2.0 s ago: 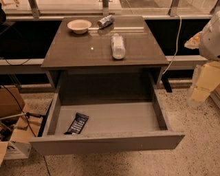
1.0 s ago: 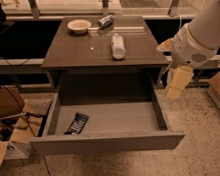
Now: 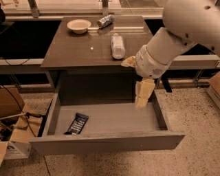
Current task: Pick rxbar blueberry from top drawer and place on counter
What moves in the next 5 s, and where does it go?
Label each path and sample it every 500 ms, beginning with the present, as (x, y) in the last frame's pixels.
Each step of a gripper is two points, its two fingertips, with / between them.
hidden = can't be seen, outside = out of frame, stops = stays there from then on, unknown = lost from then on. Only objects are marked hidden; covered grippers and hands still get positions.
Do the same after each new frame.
robot gripper with yellow fingers: (121, 64)/(139, 108) (116, 66)/(135, 107) (107, 68)/(124, 107) (95, 71)/(111, 108) (80, 79)/(96, 112) (74, 88)/(88, 119) (72, 97)/(84, 127) (73, 104)/(82, 134) (73, 106)/(80, 135) (73, 107)/(76, 134) (74, 108)/(75, 133)

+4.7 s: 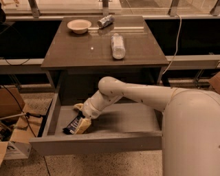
dark blue rxbar blueberry bar: (76, 124) (76, 123) (76, 121) (77, 120) (77, 119) (77, 119) (77, 119) (75, 112) (75, 109) (75, 102) (71, 87)
robot gripper with yellow fingers: (74, 107)/(76, 134) (73, 108)/(75, 131) (73, 110)/(74, 128) (72, 111)/(73, 125) (72, 112)/(73, 124) (72, 112)/(73, 124) (72, 112)/(73, 124) (69, 106)/(71, 118) (70, 103)/(71, 115) (70, 96)/(71, 108) (66, 79)/(68, 92)

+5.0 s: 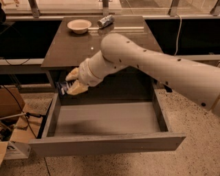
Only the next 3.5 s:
dark blue rxbar blueberry bar: (71, 87) (69, 73) (69, 68) (78, 60) (86, 49) (91, 44) (91, 44) (91, 53)
robot gripper with yellow fingers: (66, 79)/(68, 92) (63, 65)/(65, 79) (63, 61)/(65, 75) (73, 52)/(72, 65) (82, 41)/(80, 54) (87, 36)/(84, 49) (87, 36)/(84, 48) (87, 35)/(82, 53)

